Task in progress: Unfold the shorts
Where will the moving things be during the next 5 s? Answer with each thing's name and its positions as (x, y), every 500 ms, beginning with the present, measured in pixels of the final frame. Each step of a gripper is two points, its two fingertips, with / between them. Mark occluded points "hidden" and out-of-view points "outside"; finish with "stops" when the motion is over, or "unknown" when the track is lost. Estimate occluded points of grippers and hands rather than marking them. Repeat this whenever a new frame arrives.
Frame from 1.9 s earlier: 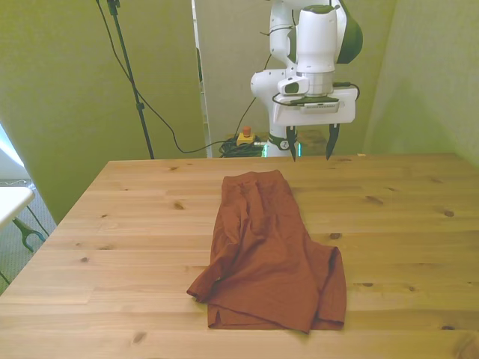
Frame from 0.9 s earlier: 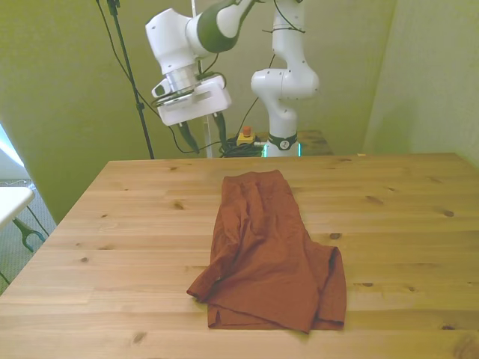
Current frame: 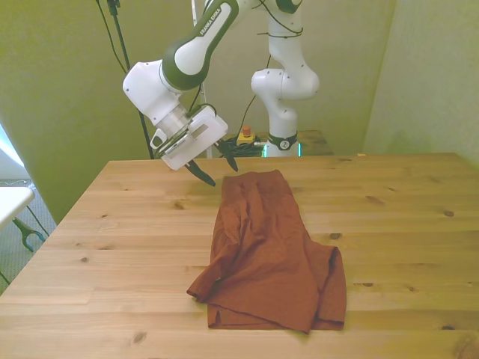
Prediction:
rust-orange shorts: (268, 258) (268, 258) (268, 257) (268, 257) (270, 256) (273, 255) (277, 253) (281, 251) stops
gripper: (215, 182)/(235, 169) (222, 184)/(242, 170) (226, 179)/(236, 171) (230, 176)/(232, 174) (251, 157)/(251, 157) (294, 156)/(294, 156) (321, 156)/(321, 156) (337, 160)/(341, 156) (311, 169)/(327, 160) (257, 216)/(294, 216) (243, 223)/(278, 241)

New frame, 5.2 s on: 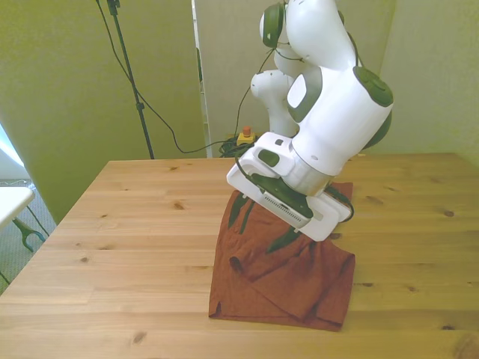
rust-orange shorts: (281, 251) (281, 251) (281, 251) (280, 250) (278, 248) (275, 246) (271, 245) (270, 245) (270, 245) (280, 244) (305, 260)
gripper: (234, 223)/(268, 245) (237, 242)/(271, 264) (234, 247)/(267, 269) (231, 246)/(263, 266) (228, 243)/(260, 263) (234, 247)/(255, 259) (238, 251)/(247, 256) (244, 259)/(244, 259) (288, 253)/(288, 254) (373, 259)/(373, 259) (434, 275)/(434, 275)

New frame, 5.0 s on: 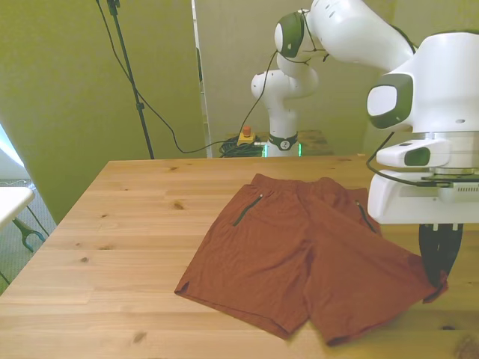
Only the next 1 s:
gripper: (434, 275)/(434, 275) (436, 268)/(444, 267) (401, 243)/(426, 241)

